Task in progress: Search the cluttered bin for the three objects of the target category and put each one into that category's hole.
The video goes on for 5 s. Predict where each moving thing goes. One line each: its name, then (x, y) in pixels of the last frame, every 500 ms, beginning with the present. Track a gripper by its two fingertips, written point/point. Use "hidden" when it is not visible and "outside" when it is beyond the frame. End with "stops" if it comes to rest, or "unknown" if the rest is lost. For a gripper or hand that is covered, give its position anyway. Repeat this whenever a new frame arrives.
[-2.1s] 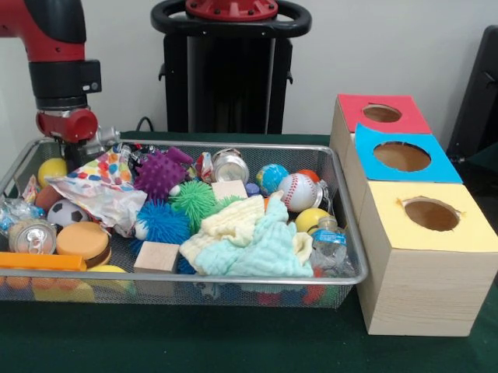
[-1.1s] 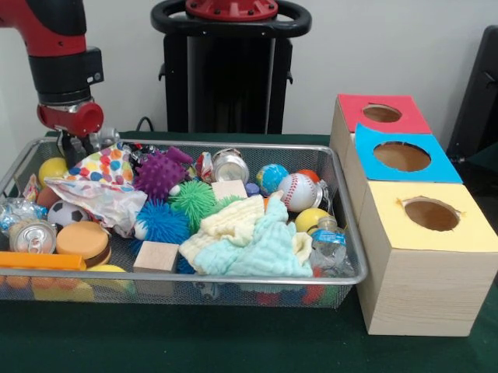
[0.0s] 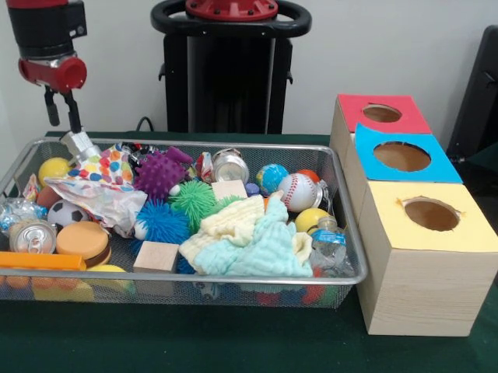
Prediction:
gripper: (72, 130)/(55, 125) (71, 127)/(54, 122) (77, 131)/(60, 127) (91, 135)/(72, 132) (131, 148)/(110, 146) (146, 155)/(125, 153) (137, 163)/(117, 161) (132, 170)/(112, 167) (124, 169)/(105, 166) (101, 159)/(81, 155) (90, 153)/(71, 148)

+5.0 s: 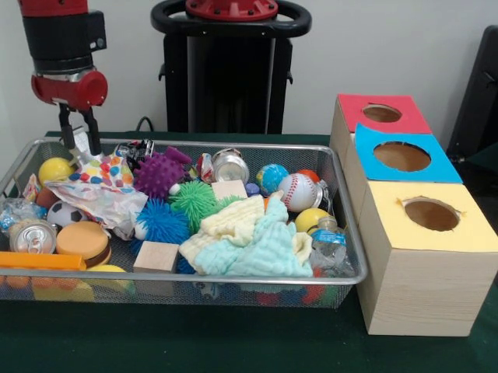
polka-dot paper wrapper: (100, 194) (100, 194) (100, 196) (100, 200) (98, 203) (97, 202) (94, 200) (93, 199) (93, 201) (95, 208) (97, 211)
purple knobby rubber toy: (160, 174) (160, 174) (158, 176) (155, 180) (152, 183) (150, 183) (149, 180) (149, 180) (149, 180) (146, 184) (145, 184)
gripper: (90, 153)/(71, 148) (119, 164)/(99, 160) (153, 177)/(133, 175) (154, 213)/(133, 211) (151, 221)/(129, 219) (146, 220)/(123, 218) (129, 210)/(105, 206) (120, 201)/(96, 196) (110, 203)/(86, 197) (110, 221)/(85, 216) (101, 221)/(96, 220)

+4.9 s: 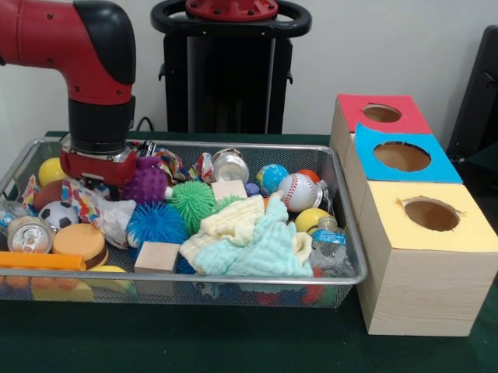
polka-dot paper wrapper: (97, 211) (98, 212) (97, 204) (96, 179) (98, 143) (148, 121) (183, 111) (189, 113) (210, 127) (228, 138) (220, 135)
striped plush tiger: hidden hidden hidden (82, 189) (80, 153) (132, 135) (168, 128) (174, 129) (194, 141) (209, 150) (203, 151)
gripper: (108, 222)/(88, 218) (97, 221)/(97, 221) (97, 220)/(97, 220) (86, 180)/(86, 180) (83, 143)/(83, 143) (136, 127)/(136, 127) (178, 120)/(178, 120) (182, 119)/(182, 119) (192, 128)/(192, 128) (220, 145)/(220, 145) (209, 143)/(209, 143)

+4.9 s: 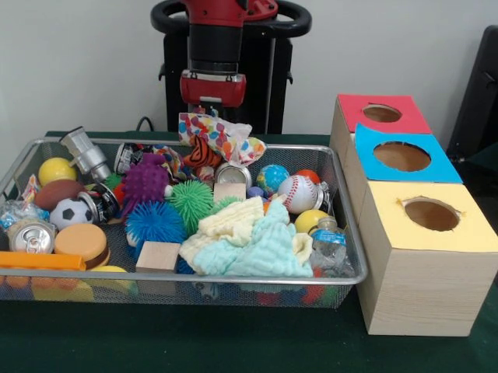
polka-dot paper wrapper: (221, 137) (216, 129) (211, 125) (205, 122) (207, 121) (213, 123) (216, 124) (216, 124) (216, 125) stops
gripper: (210, 144)/(210, 144) (217, 142)/(195, 139) (214, 134)/(192, 131) (195, 114)/(172, 110) (183, 105)/(159, 100) (187, 103)/(162, 99) (191, 103)/(165, 100) (211, 117)/(186, 114) (231, 130)/(206, 128) (231, 132)/(207, 130) (228, 138)/(204, 135)

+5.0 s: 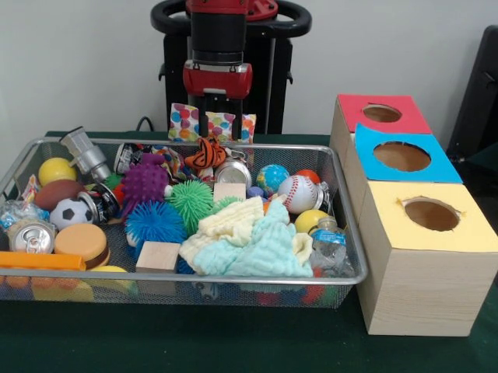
gripper: (228, 138)/(204, 136) (220, 136)/(196, 133) (217, 139)/(193, 136) (216, 141)/(193, 138) (214, 149)/(191, 146) (214, 150)/(191, 146) (214, 150)/(191, 146) (213, 150)/(190, 146) (199, 147)/(199, 147) (201, 147)/(201, 147) (206, 148)/(196, 146)

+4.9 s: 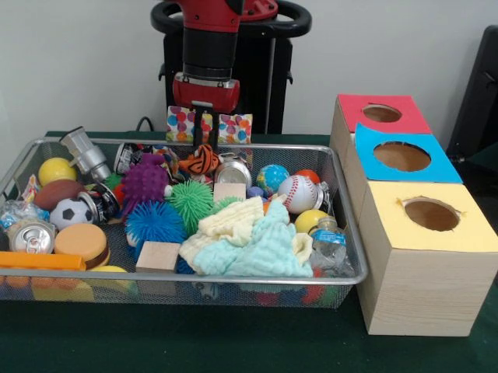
striped plush tiger: (201, 159) (202, 159) (200, 160) (194, 164) (194, 165) (201, 169) (205, 171) (203, 171) (197, 172) stops
gripper: (202, 147)/(200, 147) (212, 149)/(189, 145) (206, 149)/(183, 145) (195, 148)/(172, 144) (191, 148)/(168, 144) (192, 148)/(169, 144) (215, 152)/(191, 149) (223, 161)/(200, 156) (210, 163)/(189, 157) (203, 161)/(183, 153) (202, 160)/(182, 153)

